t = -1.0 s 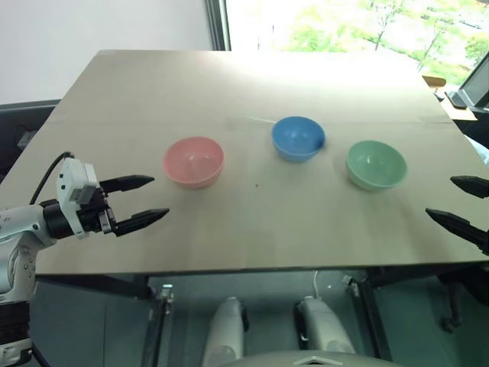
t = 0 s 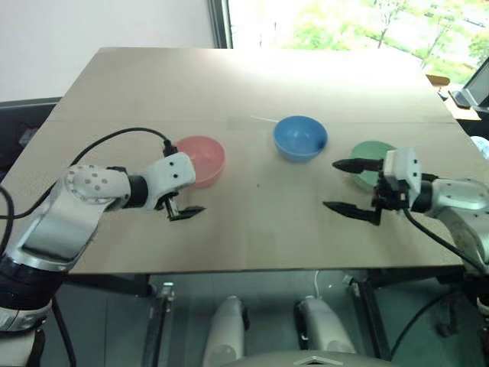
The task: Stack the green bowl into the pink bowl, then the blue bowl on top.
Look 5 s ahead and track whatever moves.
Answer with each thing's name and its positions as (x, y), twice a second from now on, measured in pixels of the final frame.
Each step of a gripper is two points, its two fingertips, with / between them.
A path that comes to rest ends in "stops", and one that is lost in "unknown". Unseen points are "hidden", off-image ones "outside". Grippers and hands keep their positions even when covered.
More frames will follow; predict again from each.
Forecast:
pink bowl: (194, 162) (194, 159) (219, 155) (268, 168) (270, 171) (270, 171) (270, 171) (270, 171) (270, 171) (269, 171) (264, 171)
green bowl: (379, 166) (383, 167) (383, 167) (383, 167) (383, 167) (383, 167) (389, 154) (321, 161) (270, 166) (269, 166) (264, 166)
left gripper: (193, 171)/(206, 208) (199, 171)/(209, 184) (224, 175)/(230, 183) (265, 189)/(265, 199) (266, 165)/(264, 202) (258, 140)/(268, 181) (256, 138)/(271, 177) (217, 159)/(234, 194) (181, 180)/(199, 215) (181, 177)/(198, 213) (198, 165)/(215, 201)
right gripper: (332, 164)/(322, 203) (320, 162)/(312, 203) (323, 159)/(313, 199) (361, 160)/(341, 196) (370, 150)/(343, 180) (374, 167)/(355, 180) (369, 163)/(358, 168) (308, 167)/(300, 180) (260, 167)/(254, 194) (290, 139)/(277, 175) (311, 143)/(304, 169)

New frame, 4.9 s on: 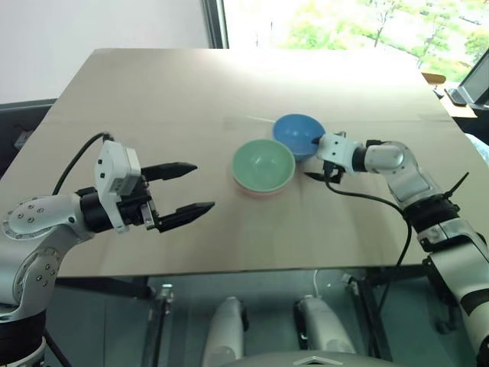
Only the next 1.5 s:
blue bowl: (299, 138) (319, 128) (286, 104) (265, 164)
left gripper: (198, 167)/(215, 203) (196, 158)/(219, 193) (180, 151)/(205, 180) (179, 156)/(201, 188)
right gripper: (312, 141)/(303, 173) (309, 149)/(306, 155) (285, 129)/(277, 141) (267, 137)/(263, 181)

